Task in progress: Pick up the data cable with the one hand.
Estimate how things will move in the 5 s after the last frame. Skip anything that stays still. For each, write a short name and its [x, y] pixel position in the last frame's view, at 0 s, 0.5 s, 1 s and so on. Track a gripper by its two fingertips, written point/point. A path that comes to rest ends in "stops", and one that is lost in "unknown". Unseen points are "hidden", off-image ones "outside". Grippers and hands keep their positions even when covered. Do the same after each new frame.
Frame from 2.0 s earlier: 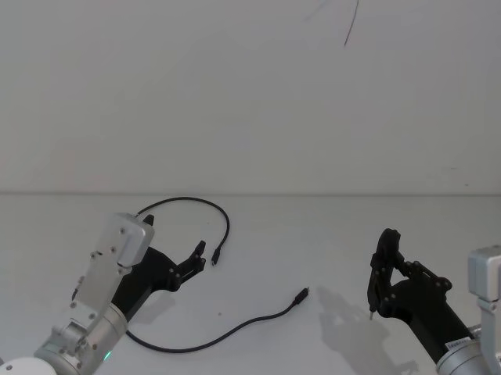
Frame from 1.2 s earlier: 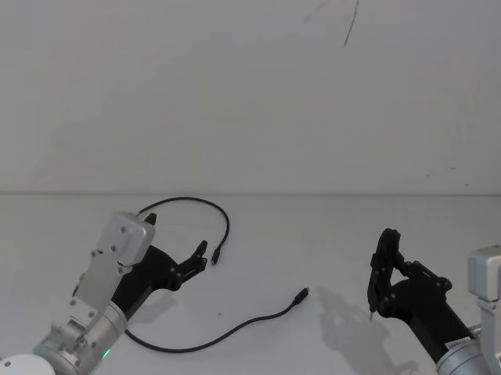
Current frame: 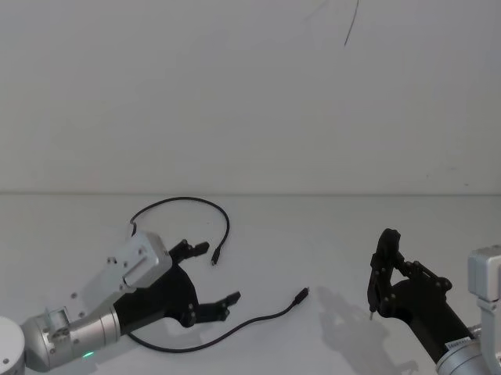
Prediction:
robot's left gripper: [212, 244]/[240, 292] [227, 288]/[245, 341] [227, 304]/[246, 355] [227, 306]/[249, 354] [225, 311]/[248, 357] [223, 305]/[248, 346] [235, 302]/[260, 340] [255, 310]/[273, 337] [265, 320]/[271, 330] [265, 322]/[266, 325] [252, 315]/[253, 319]

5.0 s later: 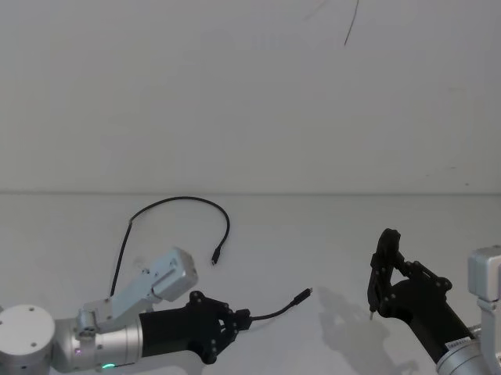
black test pen: [381, 270] [383, 266] [386, 255] [384, 236] [368, 231] [356, 235] [345, 241] [335, 246] [331, 246] stops
robot's left gripper: [252, 315]/[253, 319] [237, 316]/[238, 320] [233, 316]/[234, 320] stops
robot's right gripper: [377, 260]/[392, 256] [377, 260]/[392, 256] [382, 247]/[397, 244] [385, 223]/[399, 223] [369, 218]/[382, 220] [353, 223]/[364, 225] [344, 228]/[355, 230] [335, 234]/[346, 235] [331, 232]/[342, 233] [329, 227]/[340, 229] [329, 231]/[340, 233]

